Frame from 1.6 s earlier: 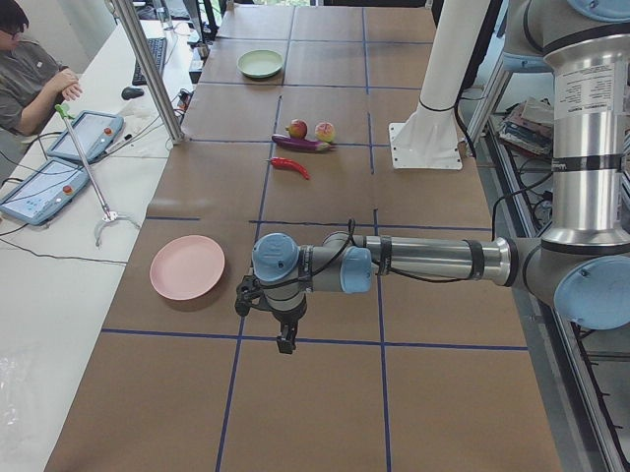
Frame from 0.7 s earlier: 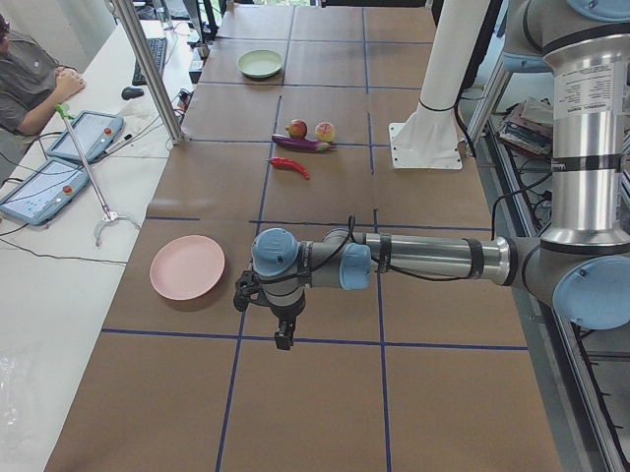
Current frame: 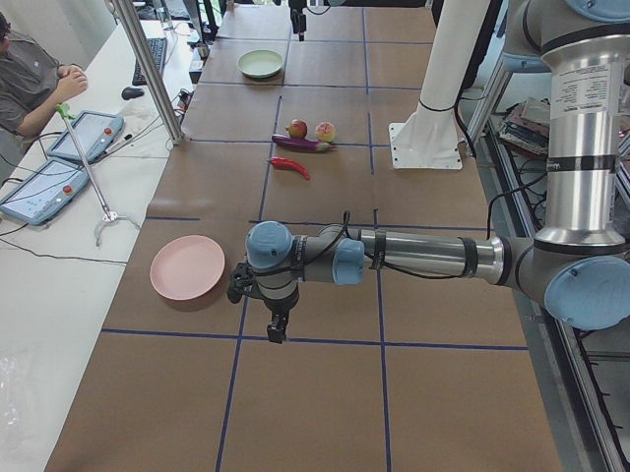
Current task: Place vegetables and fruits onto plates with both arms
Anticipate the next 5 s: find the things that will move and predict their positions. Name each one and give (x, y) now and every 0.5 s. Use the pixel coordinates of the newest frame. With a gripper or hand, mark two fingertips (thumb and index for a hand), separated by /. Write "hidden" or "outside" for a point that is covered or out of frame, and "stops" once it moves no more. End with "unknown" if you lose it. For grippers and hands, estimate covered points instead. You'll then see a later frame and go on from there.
yellow-pink peach: (325, 132) (325, 132) (325, 132) (325, 132) (322, 127) (311, 107) (301, 88) (292, 73) (284, 67) (277, 60) (272, 56)
human hand on the left: (78, 72)/(86, 78) (78, 72)/(86, 78) (78, 72)/(87, 78) (78, 72)/(87, 78) (78, 72)/(87, 78) (78, 72)/(87, 78) (78, 73)/(87, 78) (86, 75)/(95, 80) (106, 79)/(116, 84) (126, 84)/(136, 88) (135, 86)/(147, 89)
robot's left gripper: (282, 338)/(291, 304) (271, 328)/(282, 295) (271, 327)/(282, 294) (272, 328)/(282, 295) (272, 329)/(283, 296) (272, 330)/(283, 297) (270, 328)/(281, 295) (263, 321)/(275, 289) (263, 321)/(275, 289) (263, 321)/(275, 289) (257, 315)/(270, 284)
robot's right gripper: (299, 43)/(294, 36) (309, 89)/(306, 79) (315, 128)/(314, 114) (321, 139)/(320, 123) (323, 142)/(322, 126) (322, 138)/(321, 126) (307, 105)/(306, 94) (280, 70)/(275, 60) (270, 63)/(265, 55) (274, 63)/(268, 56) (270, 53)/(265, 44)

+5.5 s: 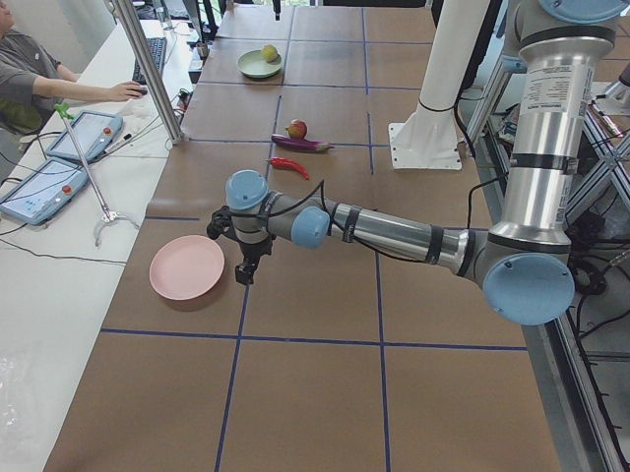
purple eggplant: (301, 144) (301, 144) (301, 144) (301, 144) (301, 144) (269, 161) (237, 179) (206, 199) (192, 238) (178, 276) (176, 279)
robot's left gripper: (250, 285)/(267, 258) (257, 221)/(268, 198) (292, 171)/(295, 151) (305, 150)/(305, 134) (309, 154)/(309, 139) (306, 149)/(306, 142) (278, 151)/(276, 146) (218, 207)/(217, 202) (192, 270)/(193, 264) (184, 278)/(189, 263) (185, 274)/(195, 249)
robot's right gripper: (274, 26)/(272, 18) (297, 17)/(297, 9) (300, 17)/(299, 8) (300, 17)/(299, 8) (300, 17)/(300, 8) (300, 17)/(300, 8) (300, 17)/(300, 9) (300, 17)/(300, 9) (300, 17)/(300, 9) (299, 17)/(299, 9) (296, 25)/(293, 17)

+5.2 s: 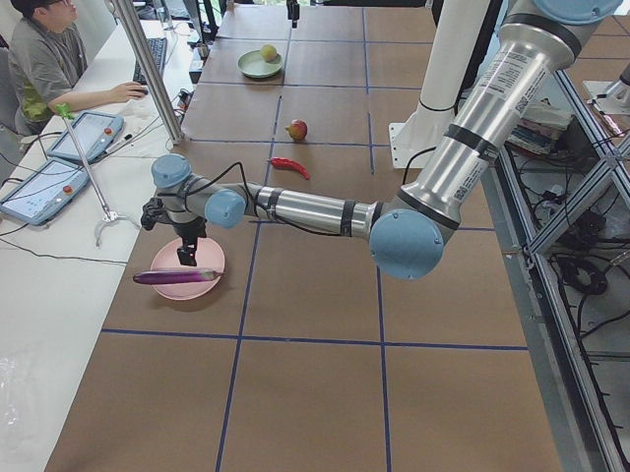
red pomegranate: (297, 129) (297, 129) (297, 129) (297, 129) (297, 129) (291, 119) (277, 94) (262, 69) (257, 58) (261, 61) (261, 61)
robot's left gripper: (192, 266)/(202, 240) (204, 252)/(212, 227) (205, 251)/(214, 226) (205, 251)/(214, 226) (206, 251)/(215, 225) (207, 251)/(216, 226) (211, 251)/(219, 226) (212, 250)/(220, 225) (213, 249)/(220, 224) (214, 247)/(222, 222) (233, 224)/(241, 202)
robot's right gripper: (292, 31)/(288, 23) (289, 66)/(285, 57) (289, 107)/(288, 94) (288, 130)/(288, 115) (291, 139)/(290, 124) (295, 141)/(294, 126) (279, 121)/(278, 109) (257, 76)/(252, 65) (259, 69)/(253, 61) (259, 67)/(253, 57) (257, 38)/(255, 28)

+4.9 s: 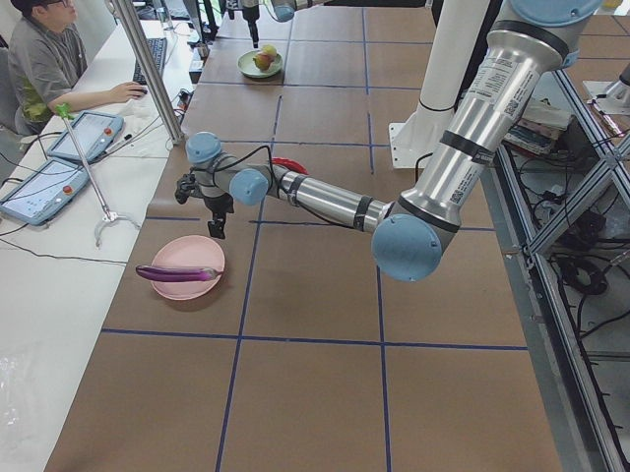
red chili pepper: (290, 166) (290, 166) (290, 166) (287, 168) (262, 181) (237, 194) (217, 208) (212, 225) (206, 242) (203, 253) (203, 253)
robot's left gripper: (227, 233)/(235, 210) (254, 190)/(261, 170) (280, 169)/(285, 152) (288, 169)/(291, 156) (283, 166)/(284, 162) (247, 176)/(247, 171) (212, 226)/(212, 222) (202, 258)/(203, 253) (190, 259)/(196, 244) (204, 269)/(214, 245) (250, 301)/(262, 273)
robot's right gripper: (254, 45)/(252, 35) (283, 24)/(281, 14) (304, 17)/(301, 9) (305, 16)/(302, 9) (305, 16)/(302, 9) (306, 16)/(303, 9) (307, 17)/(303, 9) stops

